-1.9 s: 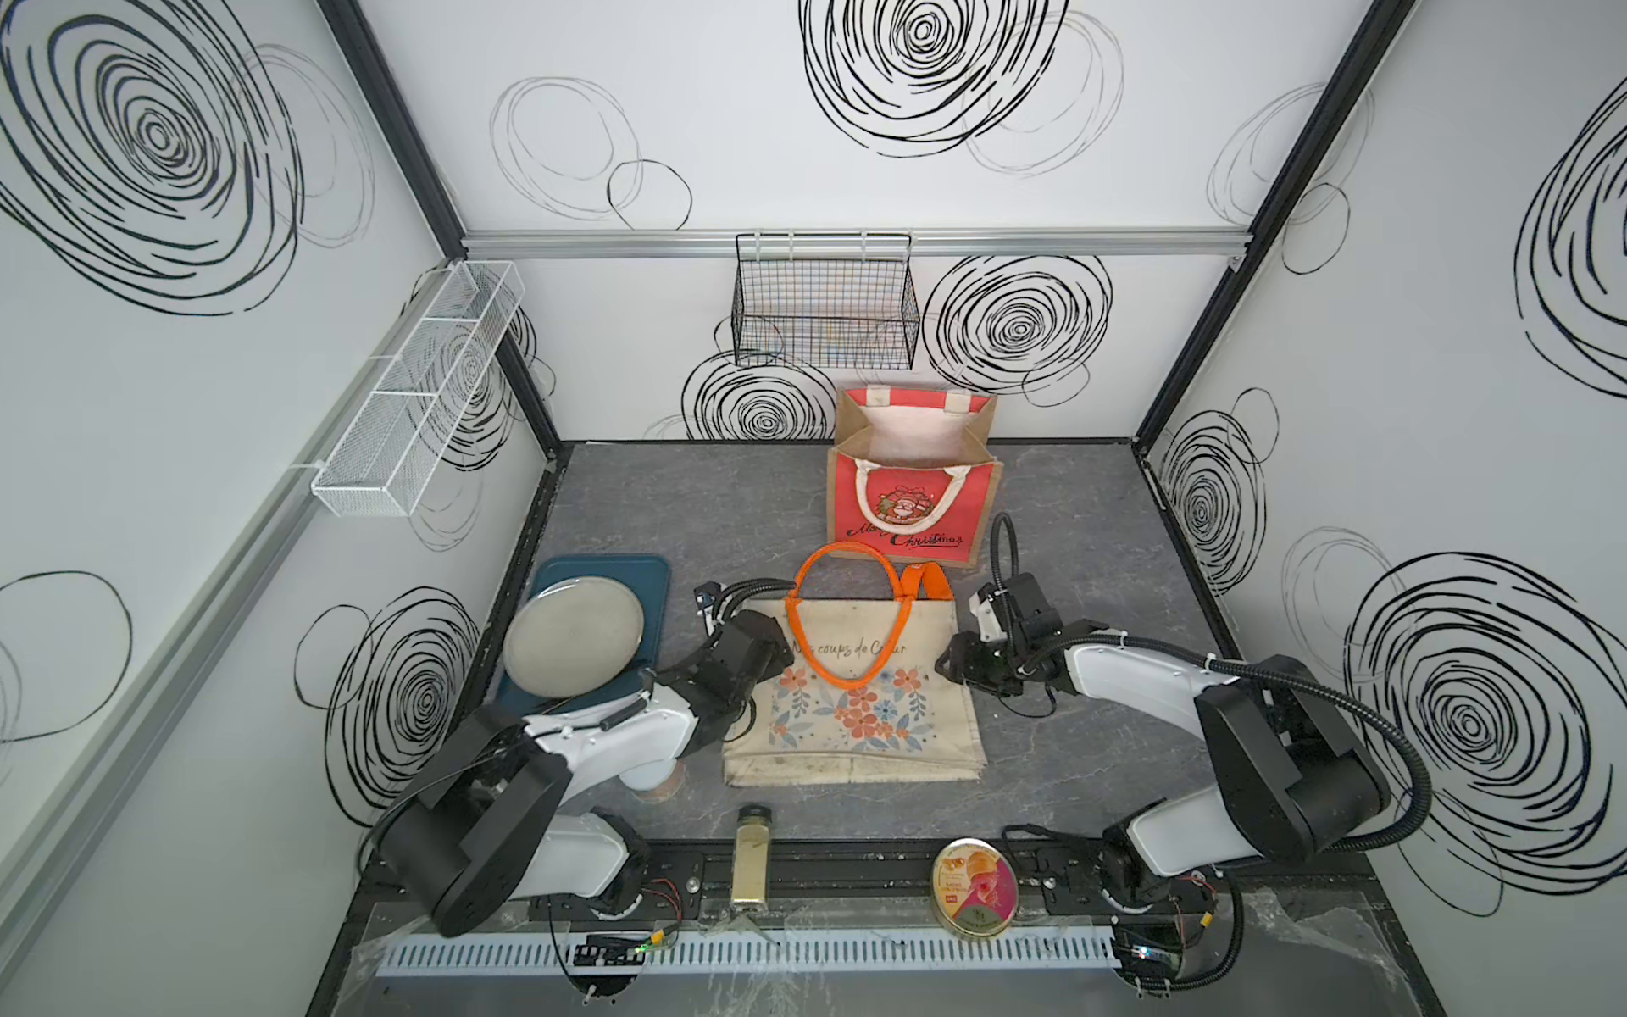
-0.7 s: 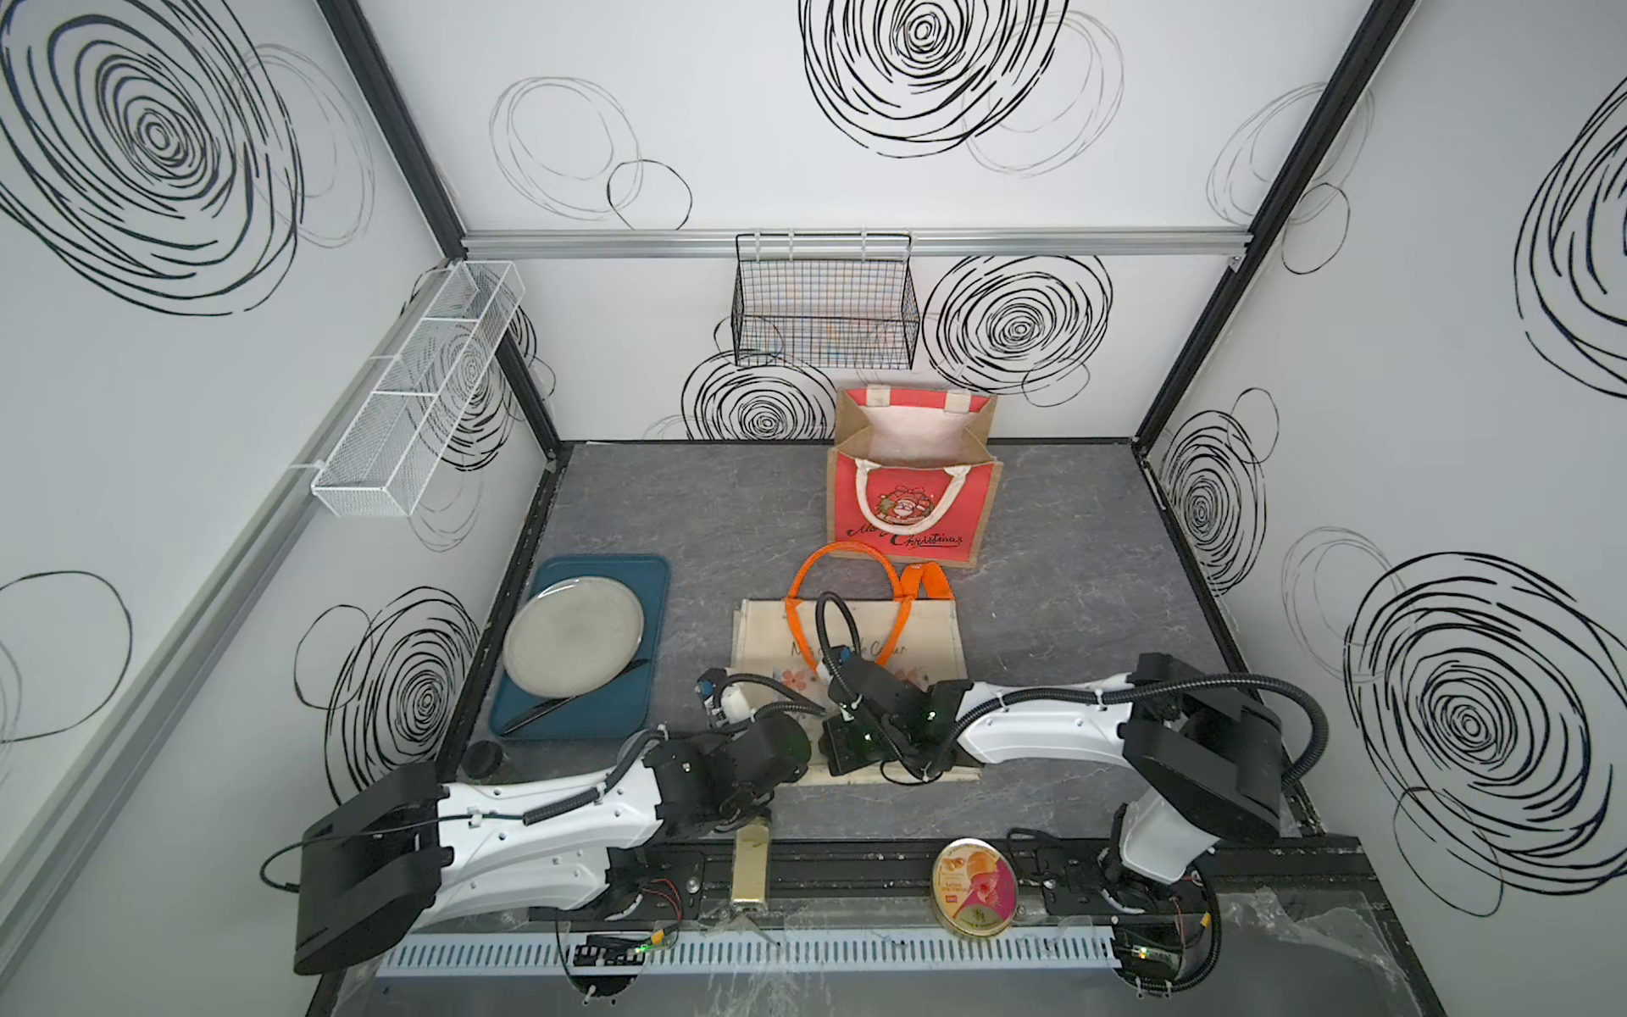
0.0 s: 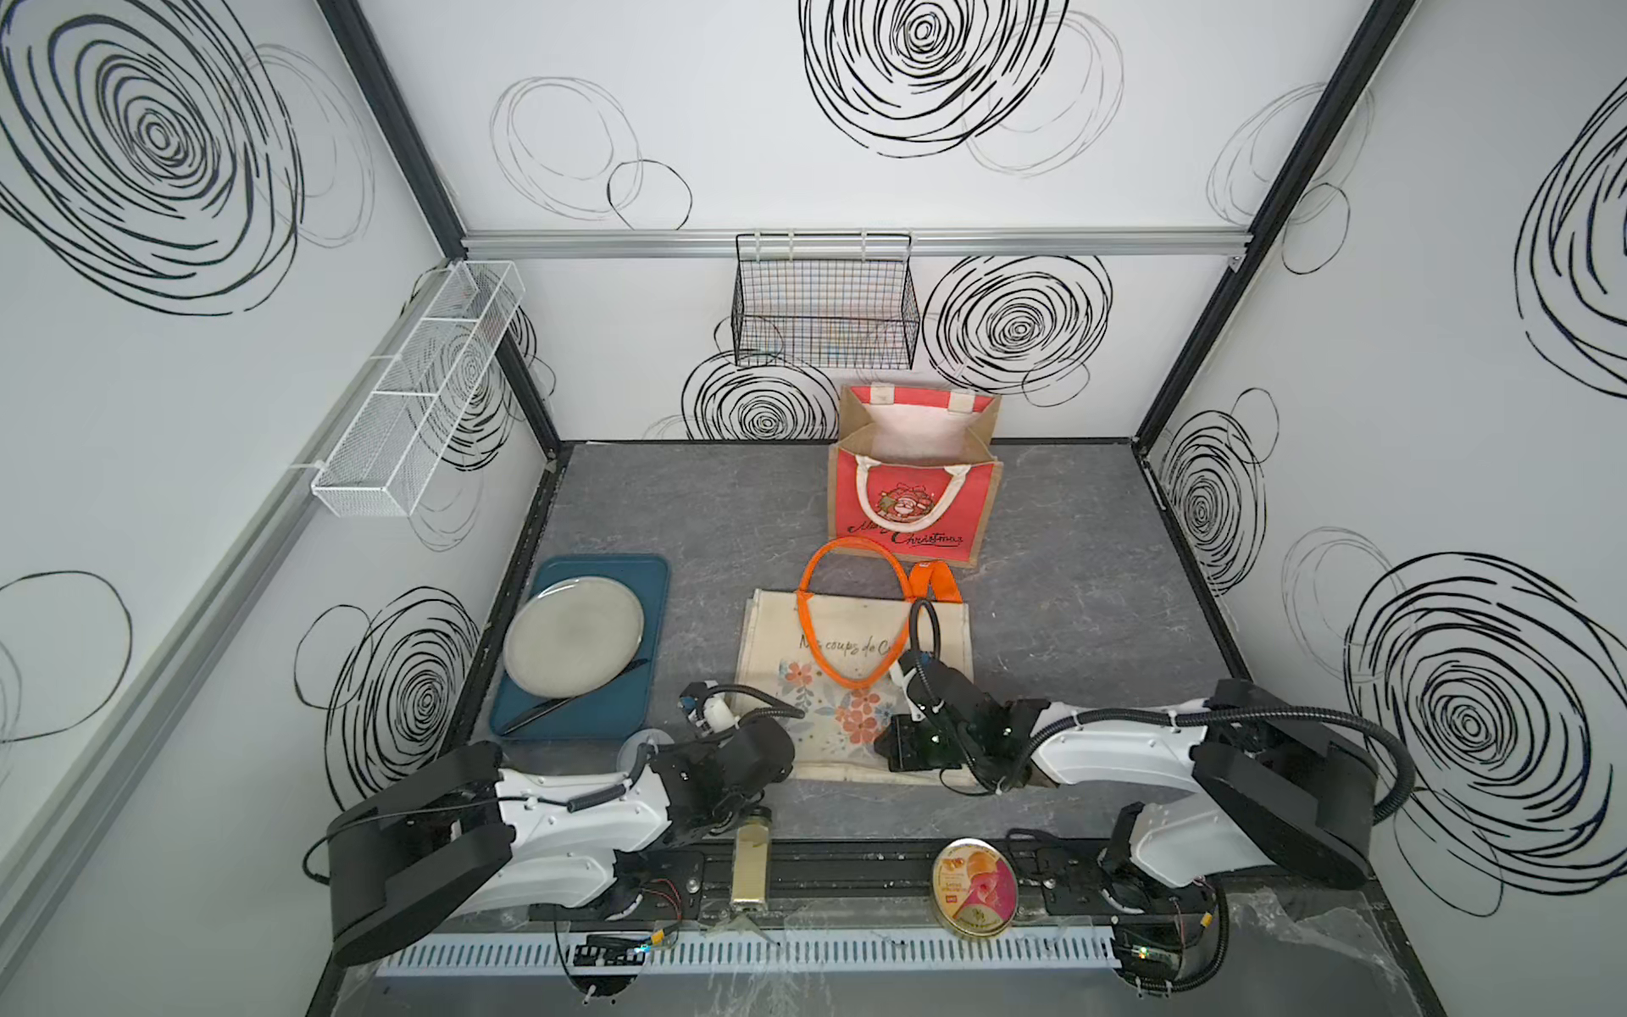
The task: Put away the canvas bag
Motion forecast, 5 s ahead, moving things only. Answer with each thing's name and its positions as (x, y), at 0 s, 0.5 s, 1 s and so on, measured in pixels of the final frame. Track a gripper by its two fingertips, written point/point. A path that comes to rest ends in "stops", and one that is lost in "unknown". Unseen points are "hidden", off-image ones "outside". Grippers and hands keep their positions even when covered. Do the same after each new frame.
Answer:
robot's left gripper: (768, 727)/(771, 724) (769, 729)/(771, 727) (769, 731)/(772, 728) (761, 698)/(783, 677) (805, 655)/(838, 622) (803, 653)/(830, 625) (827, 666)/(833, 661) (838, 643)/(840, 640) (852, 548)/(854, 544) (829, 548)/(857, 520) (789, 566)/(832, 532)
robot's right gripper: (881, 747)/(881, 747) (928, 743)/(928, 743) (950, 740)/(951, 741) (944, 691)/(981, 698) (870, 704)/(928, 692) (878, 729)/(926, 716) (882, 718)/(923, 710) (867, 686)/(906, 683) (871, 733)/(902, 722) (882, 744)/(915, 732) (906, 695)/(959, 695)

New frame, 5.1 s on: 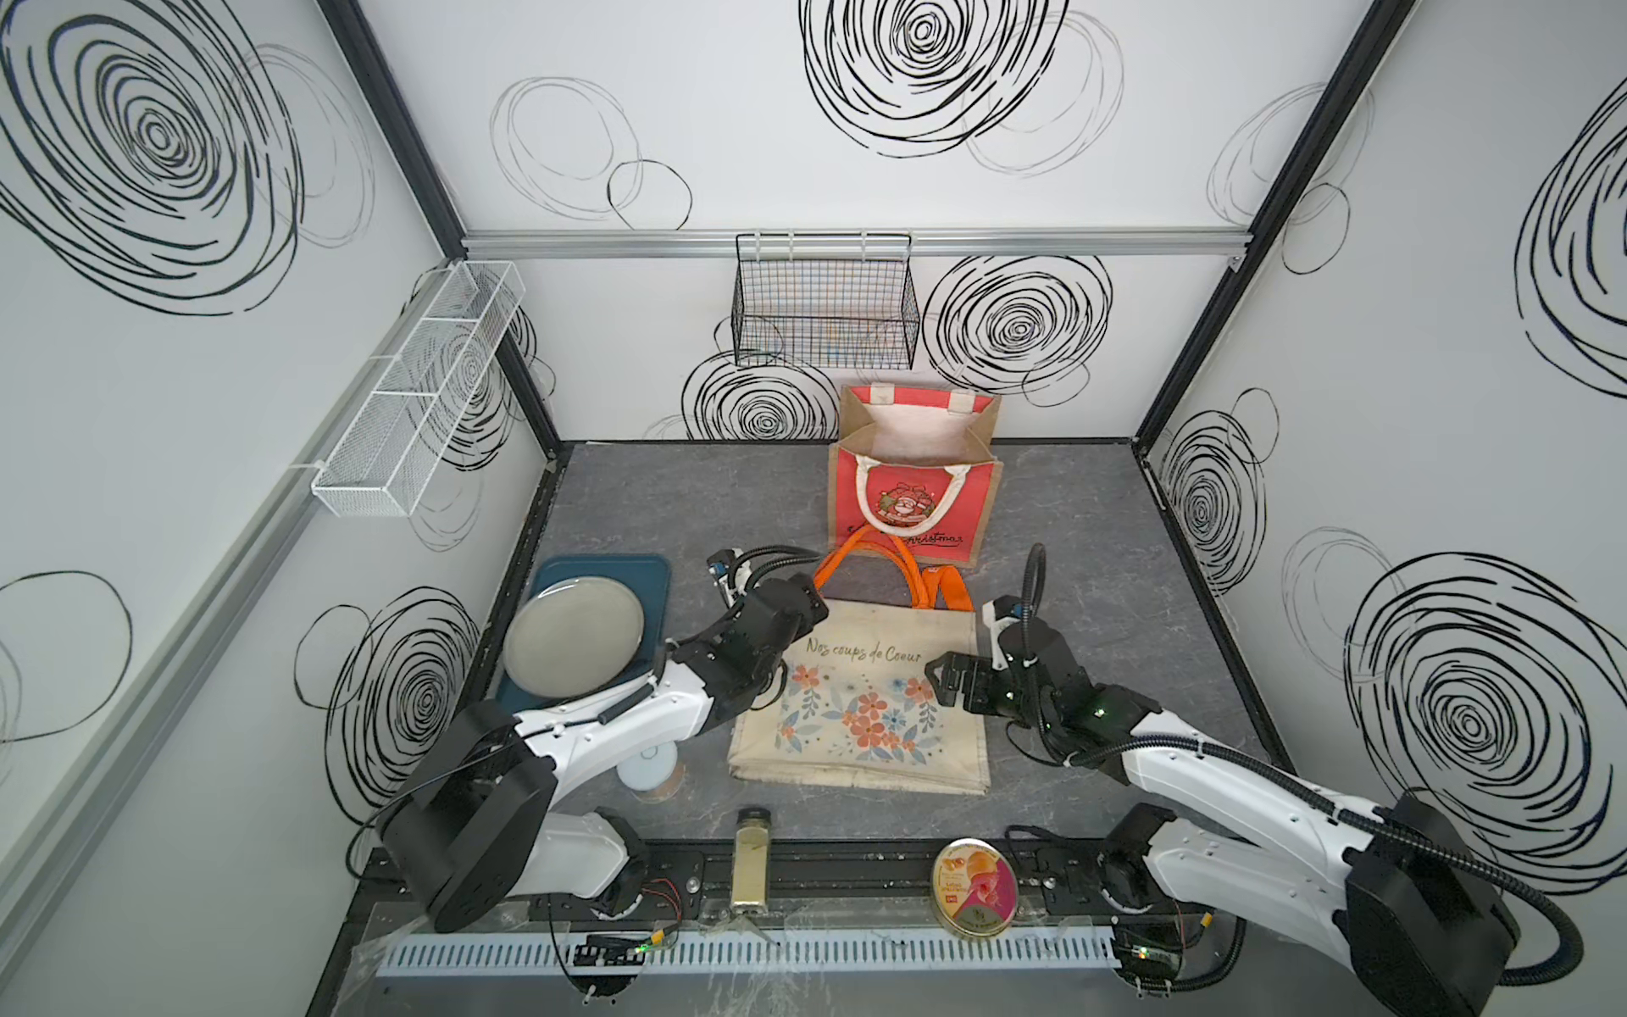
beige floral canvas bag: (862, 686) (877, 690) (933, 700) (1011, 702) (1070, 698) (1102, 695) stops
red Christmas jute bag: (913, 473) (913, 473) (913, 473) (918, 470) (923, 468) (923, 468) (923, 468) (923, 468) (923, 468) (913, 477) (872, 535)
robot's left gripper: (757, 610)/(808, 579) (753, 664)/(798, 650) (804, 675)/(831, 669) (923, 673)/(945, 667) (965, 671)/(987, 662) (986, 662)/(1027, 650) (866, 556)/(918, 540) (734, 538)/(777, 511) (720, 528)/(767, 504) (707, 534)/(759, 514) (676, 547)/(734, 530)
robot's right gripper: (928, 669)/(981, 677) (938, 666)/(978, 676) (990, 672)/(1011, 679) (1036, 632)/(1094, 662) (1011, 654)/(1055, 685) (1043, 639)/(1084, 675) (1035, 523)/(1091, 545) (937, 415)/(990, 400) (865, 467)/(893, 441) (856, 469)/(858, 466) (798, 543)/(799, 540)

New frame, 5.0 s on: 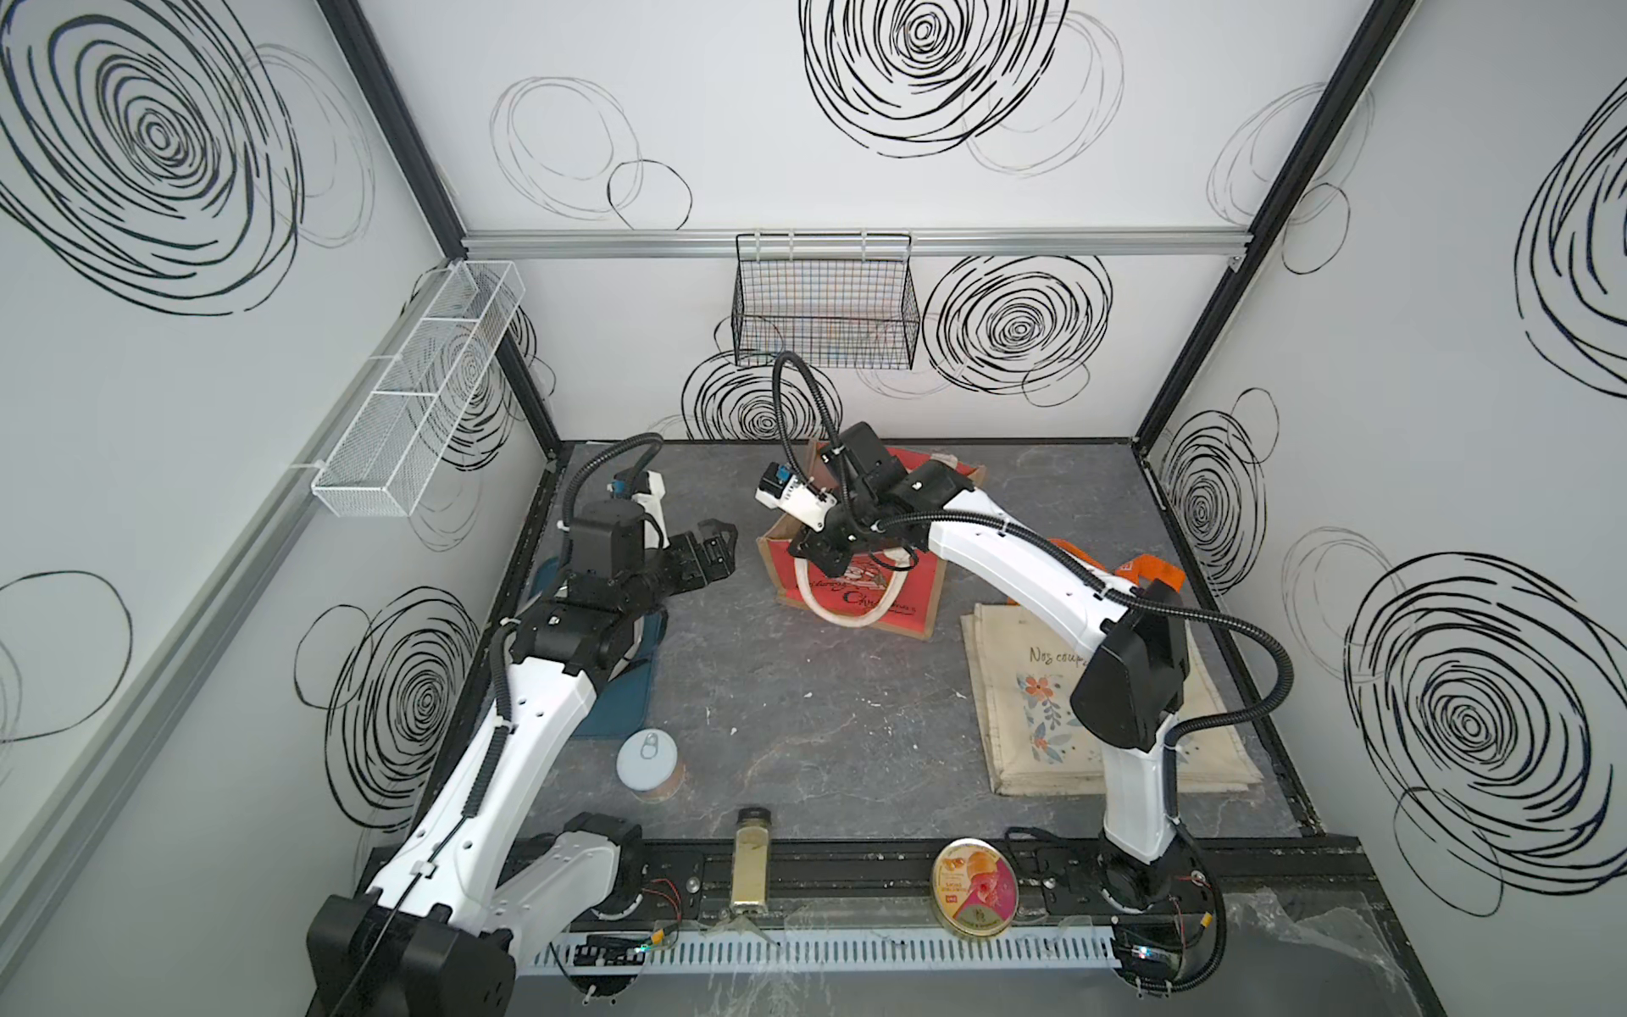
red Christmas jute bag: (869, 539) (876, 565) (881, 577) (880, 579) (867, 587) stops
robot's left gripper: (675, 547)/(734, 531) (713, 546)/(767, 540) (759, 522)/(812, 526) (810, 543)/(837, 551) (771, 558)/(790, 561) (775, 577)/(818, 608) (798, 577)/(833, 625) (824, 598)/(832, 612) (822, 600)/(825, 604) (752, 495)/(800, 531) (780, 548)/(819, 606)
robot's right gripper: (795, 548)/(797, 545) (809, 597)/(817, 585) (821, 599)/(852, 560) (857, 616)/(889, 580) (871, 597)/(896, 569) (873, 606)/(896, 574) (881, 599)/(901, 570) (879, 593)/(897, 565) (876, 589)/(893, 562) (871, 595)/(892, 559) (867, 598)/(890, 560)

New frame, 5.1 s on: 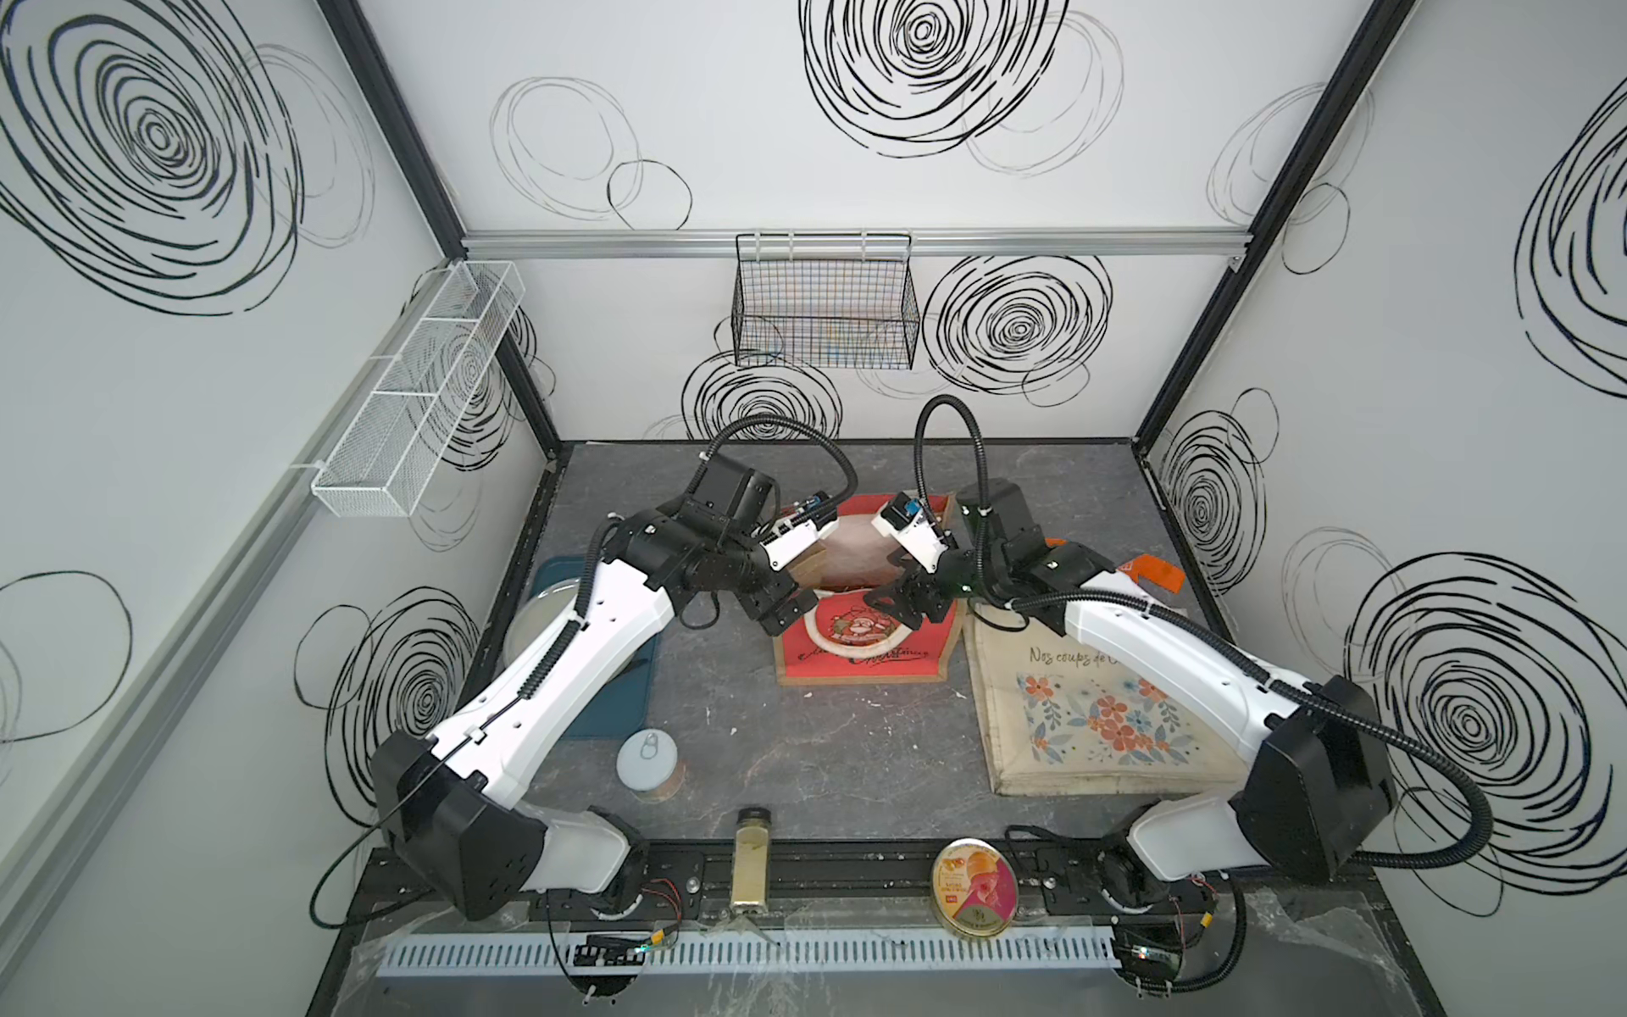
robot's left gripper: (774, 548)/(813, 606) (806, 578)/(820, 606) (812, 585)/(819, 600) (759, 460)/(799, 515) (792, 489)/(815, 539) (799, 533)/(819, 580) (806, 535)/(821, 561) (803, 561)/(823, 593) (800, 558)/(822, 589) (800, 573)/(818, 597) (805, 574)/(809, 580)
robot's right gripper: (867, 598)/(890, 560) (865, 599)/(888, 561) (863, 595)/(886, 557) (854, 602)/(879, 561) (844, 601)/(866, 559) (839, 591)/(863, 554) (840, 587)/(866, 552) (838, 581)/(864, 553) (837, 571)/(859, 553) (833, 571)/(853, 554) (844, 565)/(867, 538)

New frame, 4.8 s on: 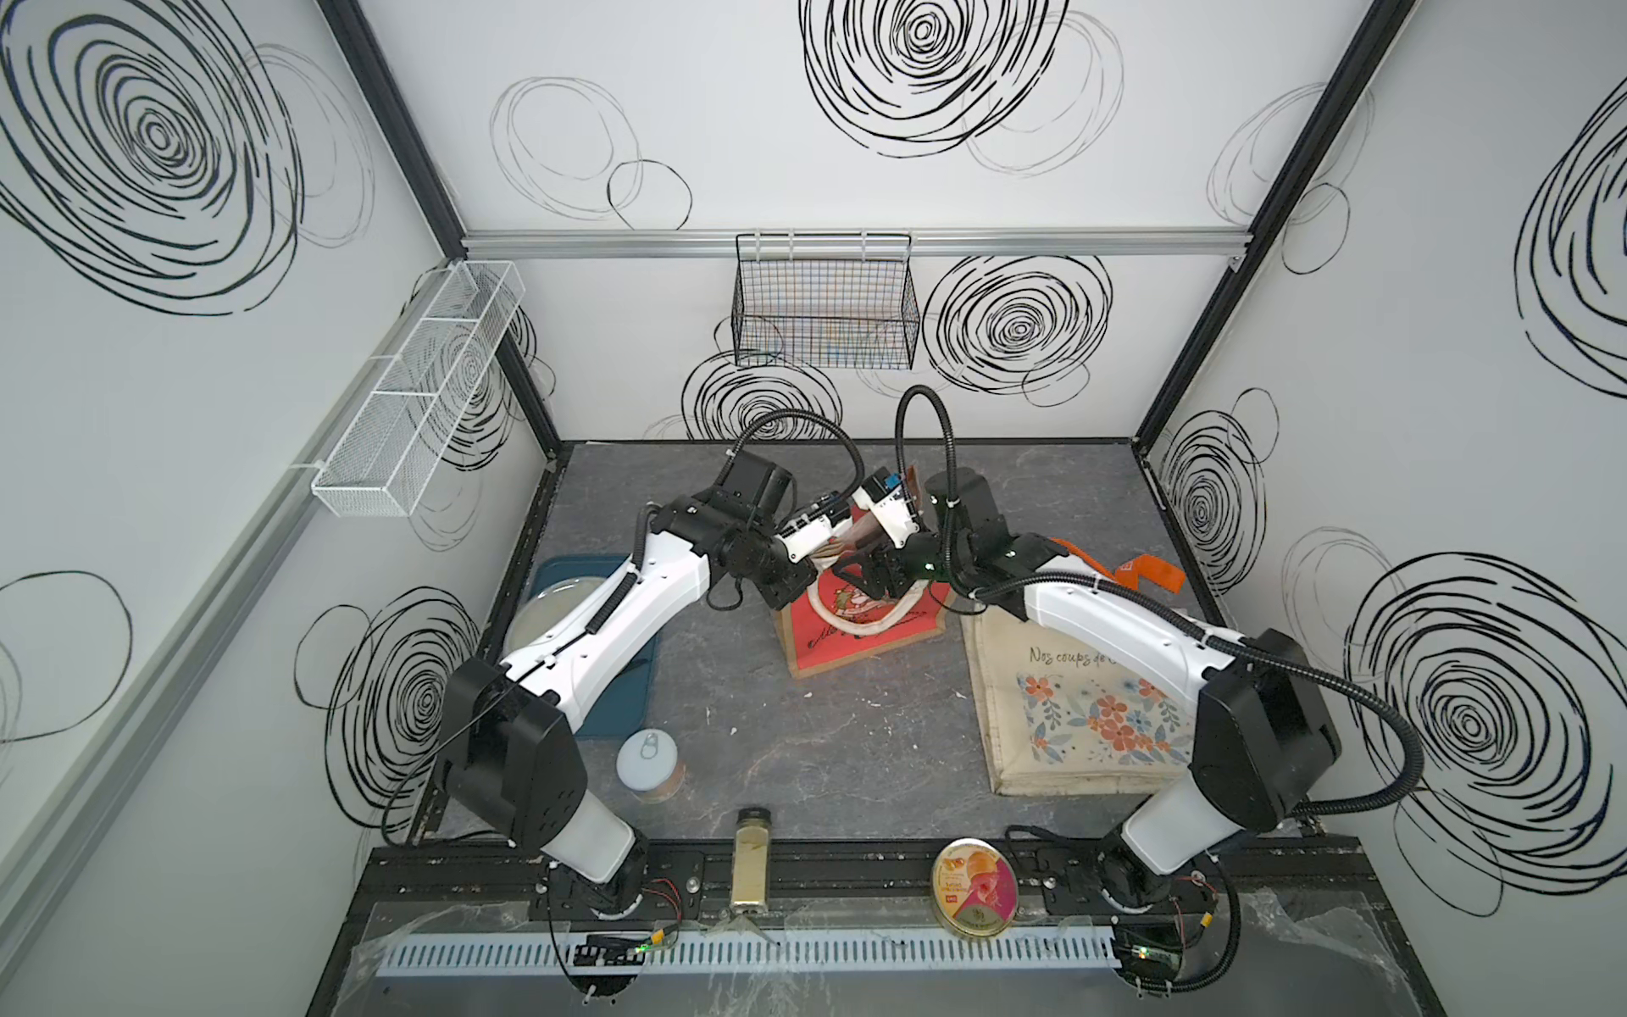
red Christmas jute bag: (862, 587) (862, 597) (867, 614) (867, 614) (867, 612) (863, 612) (858, 613) (860, 613) (862, 613) (858, 613) (839, 615)
robot's left gripper: (808, 574)/(812, 580) (802, 590)/(805, 596) (804, 598)/(806, 604) (798, 594)/(802, 606) (799, 581)/(806, 598) (794, 576)/(800, 589) (794, 537)/(817, 583) (827, 555)/(843, 595) (830, 564)/(840, 592) (827, 566)/(838, 596) (847, 554)/(857, 587)
robot's right gripper: (834, 568)/(857, 546) (868, 546)/(889, 515) (853, 520)/(876, 474) (846, 553)/(851, 535) (845, 565)/(859, 528) (855, 571)/(863, 555) (846, 573)/(852, 558) (847, 566)/(858, 542) (875, 547)/(907, 502) (936, 580)/(969, 548) (903, 599)/(906, 593)

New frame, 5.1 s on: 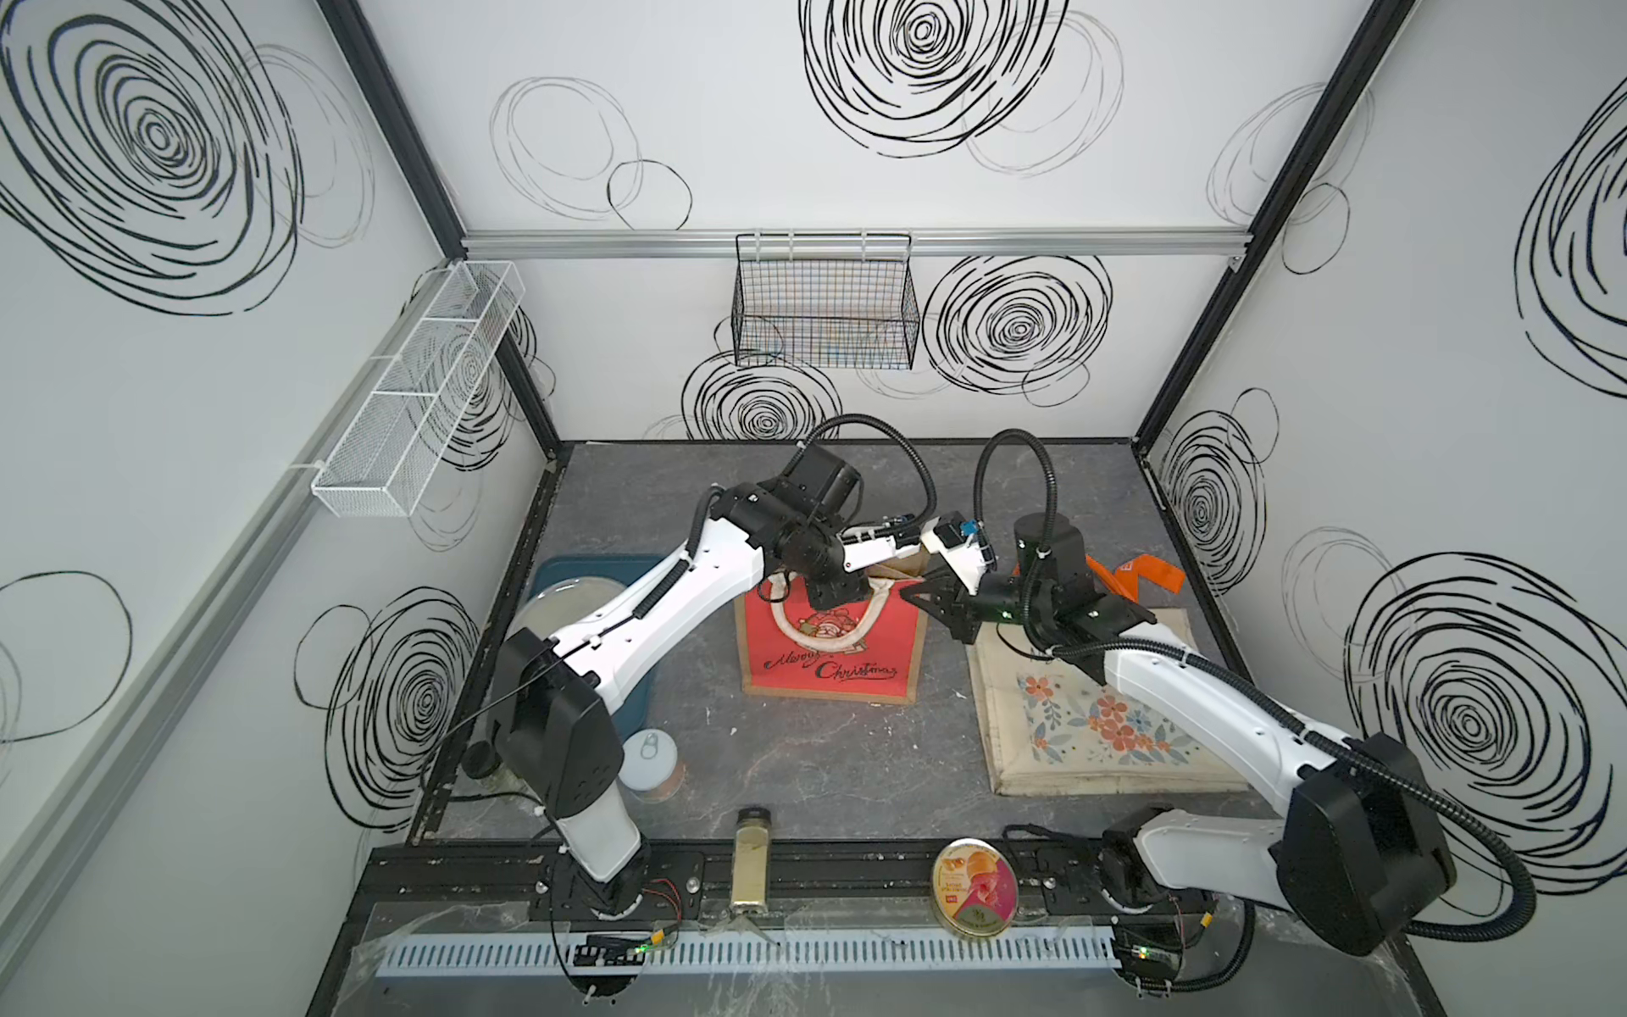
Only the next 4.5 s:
red Christmas jute bag: (834, 615) (831, 597) (821, 597) (817, 595) (800, 601) (782, 602) (778, 598) (778, 600) (780, 604) (787, 611)
robot's left gripper: (858, 565)/(866, 597) (861, 583)/(862, 587) (848, 590)/(849, 594) (847, 588)/(849, 595) (838, 571)/(842, 585) (813, 509)/(840, 566) (822, 466)/(849, 518) (836, 514)/(857, 557) (836, 538)/(856, 582) (851, 545)/(855, 556)
robot's right gripper: (900, 594)/(903, 589) (911, 598)/(923, 580) (909, 604)/(940, 560) (896, 582)/(918, 533) (873, 576)/(885, 529) (858, 571)/(867, 538) (850, 572)/(861, 539) (846, 563)/(861, 535) (847, 561)/(862, 538) (856, 574)/(879, 535)

